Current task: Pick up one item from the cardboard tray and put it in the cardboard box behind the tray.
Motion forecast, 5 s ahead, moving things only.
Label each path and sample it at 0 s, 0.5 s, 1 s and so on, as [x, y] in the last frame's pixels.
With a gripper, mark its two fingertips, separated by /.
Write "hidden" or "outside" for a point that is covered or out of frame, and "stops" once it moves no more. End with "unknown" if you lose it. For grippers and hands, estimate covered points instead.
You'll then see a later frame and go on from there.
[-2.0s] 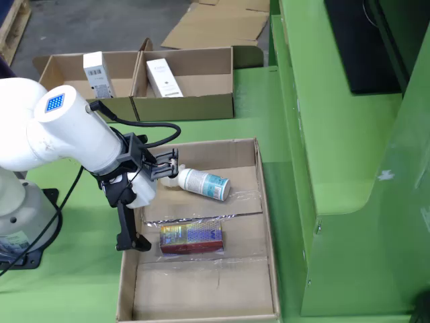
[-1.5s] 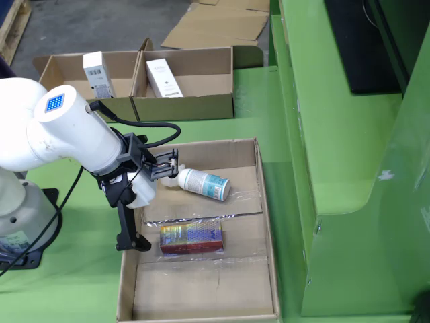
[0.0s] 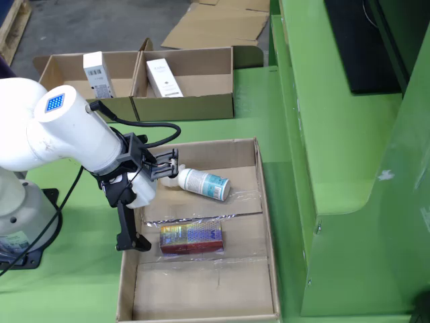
robot's right gripper: [155, 190]/[148, 251] [155, 190]/[148, 251] [155, 190]/[148, 251] [155, 190]/[148, 251] [161, 188]/[154, 249] [171, 183]/[167, 243] [178, 180]/[176, 240] [182, 178]/[180, 239] [184, 183]/[183, 242] [187, 192]/[187, 250] [196, 195]/[197, 253]

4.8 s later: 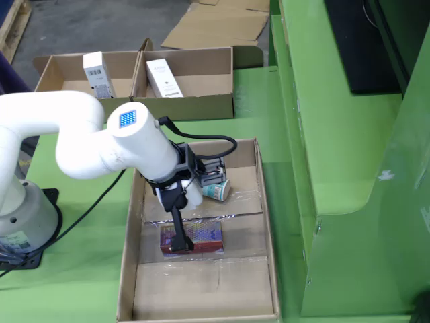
robot's right gripper: [192, 193]/[192, 251] [200, 198]/[201, 255] [206, 204]/[208, 260] [206, 210]/[207, 265] [204, 216]/[204, 271] [204, 218]/[203, 273] [205, 224]/[205, 270] [208, 236]/[207, 265] [209, 239]/[209, 261] stops

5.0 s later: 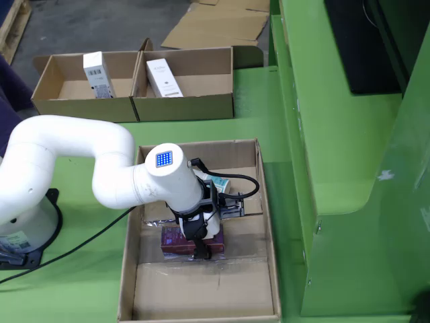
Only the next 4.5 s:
dark red holographic carton: [193, 240] [191, 230] [187, 212] [184, 195] [181, 177] [180, 170] [181, 162] [182, 150] [175, 124] [168, 98]
robot's right gripper: [209, 239]/[209, 261] [206, 229]/[206, 251] [196, 222]/[197, 245] [190, 207]/[190, 230] [191, 173]/[192, 198] [188, 168]/[189, 192] [193, 154]/[196, 177] [193, 144]/[200, 163] [189, 114]/[200, 128] [172, 91]/[186, 100]

